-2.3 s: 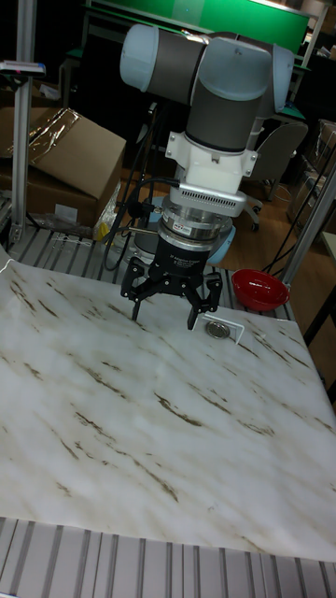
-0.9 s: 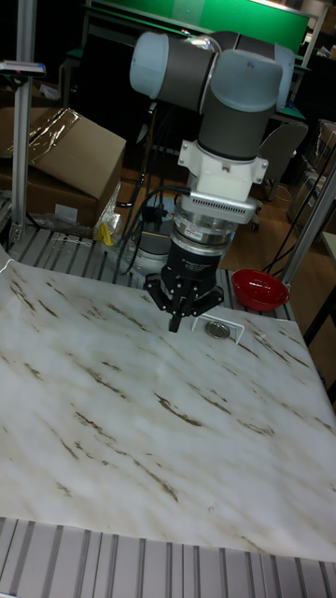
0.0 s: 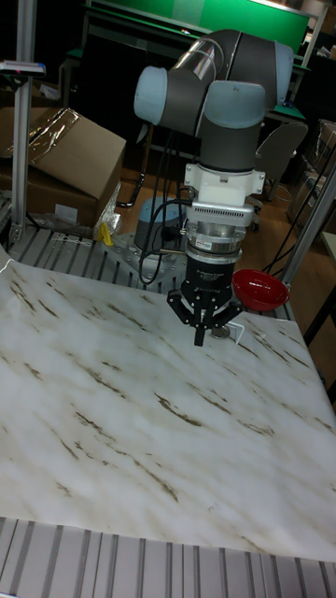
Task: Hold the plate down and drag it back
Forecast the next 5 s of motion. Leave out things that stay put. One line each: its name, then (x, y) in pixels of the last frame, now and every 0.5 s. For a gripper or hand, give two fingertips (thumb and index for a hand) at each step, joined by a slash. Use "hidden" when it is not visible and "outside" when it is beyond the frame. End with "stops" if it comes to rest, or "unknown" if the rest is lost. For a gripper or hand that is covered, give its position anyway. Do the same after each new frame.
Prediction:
black two-finger gripper: (196, 345)/(201, 345) (188, 345)/(192, 345) (186, 338)/(190, 339) (185, 331)/(190, 331) (192, 337)/(196, 337) (204, 350)/(207, 350) (207, 345)/(211, 346) (209, 338)/(213, 338) (213, 336)/(217, 336) (217, 333)/(220, 334) (215, 331)/(219, 332)

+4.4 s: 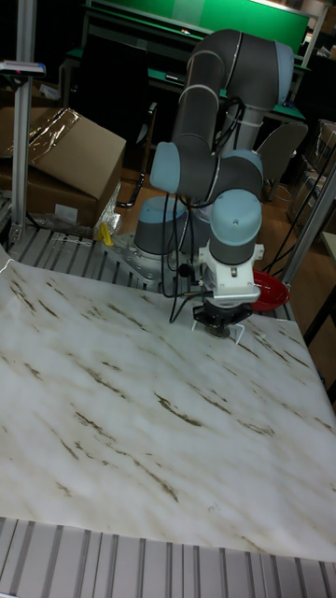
black two-finger gripper: (217, 334)/(220, 334) (216, 332)/(219, 332) (215, 330)/(219, 331) (215, 329)/(219, 329) (215, 329)/(218, 329) (215, 329)/(218, 329) (214, 329)/(218, 329) (214, 328)/(217, 328) (213, 327)/(217, 327) (211, 331)/(215, 331) (210, 334)/(214, 335)

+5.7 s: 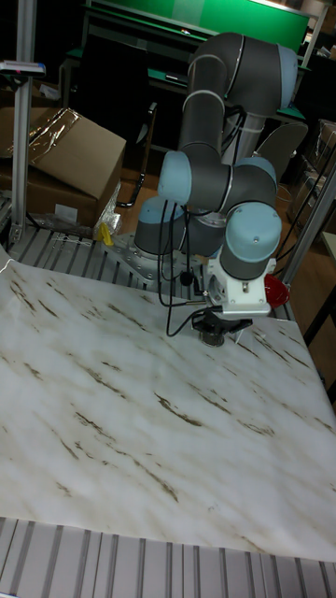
small round metal plate: (212, 337) (212, 337) (212, 337) (212, 337) (209, 342) (205, 349) (201, 355) (200, 355) (199, 356) (198, 357) (198, 359)
black two-finger gripper: (213, 337)/(217, 338) (213, 337)/(216, 338) (211, 338)/(215, 338) (209, 341)/(212, 341) (205, 347)/(208, 347) (200, 354)/(204, 355) (197, 358)/(201, 358) (201, 346)/(204, 346) (203, 339)/(206, 340) (202, 344)/(206, 345) (202, 349)/(206, 350)

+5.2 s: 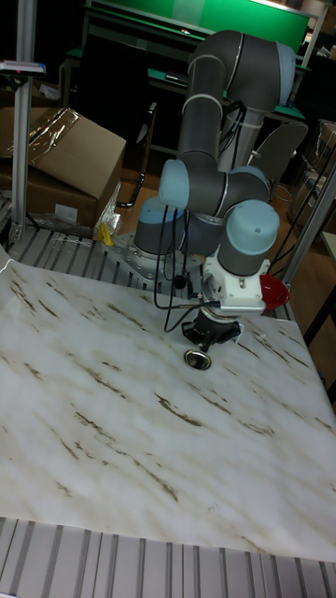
small round metal plate: (197, 359) (195, 364) (193, 369) (191, 373) (190, 370) (190, 366) (196, 357) (213, 338) (216, 334) stops
black two-finger gripper: (202, 351)/(206, 352) (196, 358)/(200, 359) (190, 365)/(193, 366) (185, 370)/(188, 372) (187, 370)/(191, 371) (190, 369)/(193, 370) (198, 358)/(202, 360) (216, 332)/(220, 334) (221, 335)/(225, 337) (222, 343)/(226, 344) (221, 347)/(224, 348)
human hand: outside outside outside outside outside outside (218, 374)/(211, 371) (253, 378)/(246, 371) (278, 389)/(274, 385) (290, 396)/(287, 394) (290, 397)/(285, 395)

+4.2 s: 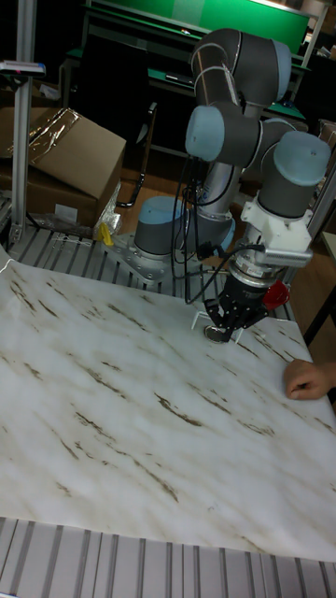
black two-finger gripper: (223, 341)/(226, 342) (221, 345)/(225, 346) (220, 349)/(224, 350) (216, 353)/(219, 354) (212, 357)/(215, 358) (214, 348)/(217, 349) (214, 338)/(218, 339) (213, 337)/(217, 337) (212, 335)/(216, 335) stops

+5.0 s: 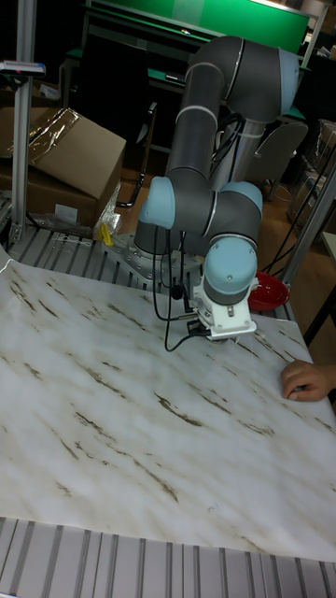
small round metal plate: (216, 334) (216, 334) (215, 337) (213, 341) (211, 344) (211, 344) (211, 345) (212, 343) (213, 340) (212, 343) (212, 345)
black two-finger gripper: (211, 333)/(214, 334) (212, 334)/(215, 335) (212, 339)/(215, 340) (211, 346)/(214, 347) (211, 348)/(214, 348) (212, 341)/(216, 342) (214, 335)/(218, 336) stops

